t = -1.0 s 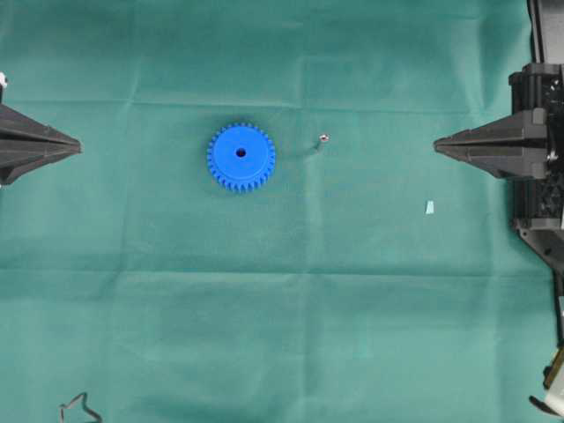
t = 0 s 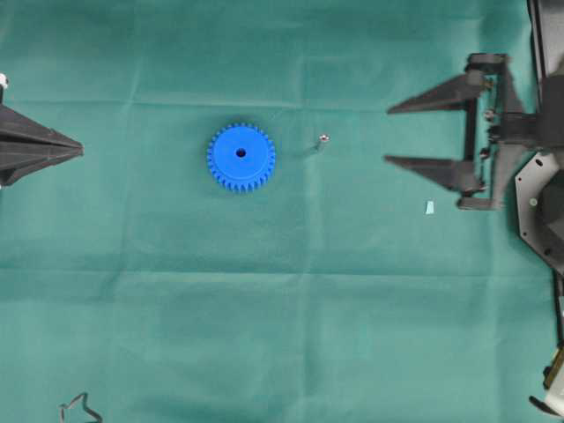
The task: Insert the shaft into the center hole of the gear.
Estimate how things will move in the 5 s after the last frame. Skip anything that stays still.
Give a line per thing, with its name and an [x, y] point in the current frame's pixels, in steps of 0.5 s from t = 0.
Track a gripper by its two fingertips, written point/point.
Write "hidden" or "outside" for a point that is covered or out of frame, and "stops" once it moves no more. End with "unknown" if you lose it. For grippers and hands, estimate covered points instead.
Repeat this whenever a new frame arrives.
small metal shaft: [322, 143] [322, 143] [322, 143] [322, 142] [322, 138] [322, 128] [318, 126] [290, 133] [261, 141] [243, 143] [241, 137]
robot's right gripper: [389, 164]/[392, 102] [328, 155]/[339, 105] [312, 156]/[325, 111] [315, 144]/[321, 125] [317, 140]/[320, 131] [326, 127]/[328, 117] [323, 124]/[325, 115] [253, 134]/[255, 124] [241, 135]/[243, 125] [238, 144]/[240, 135] [237, 137]/[239, 127]

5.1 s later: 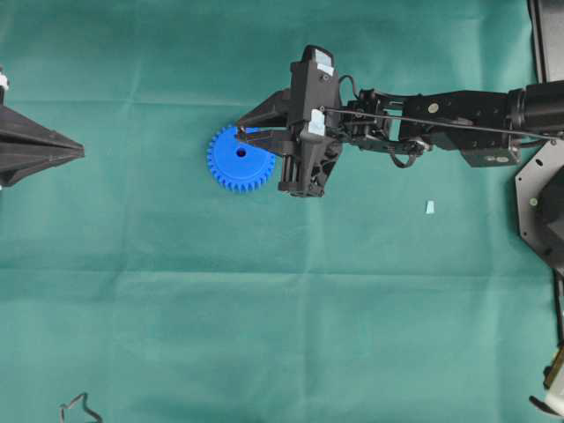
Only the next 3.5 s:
small metal shaft: [241, 136] [238, 146] [237, 147] [239, 146] [240, 148] stops
robot's right gripper: [237, 135]/[239, 125] [233, 147]/[235, 137] [233, 148]/[235, 138] [234, 144]/[236, 134] [234, 148]/[236, 138] [235, 155]/[237, 146] [233, 160]/[238, 142] [236, 159]/[247, 107]

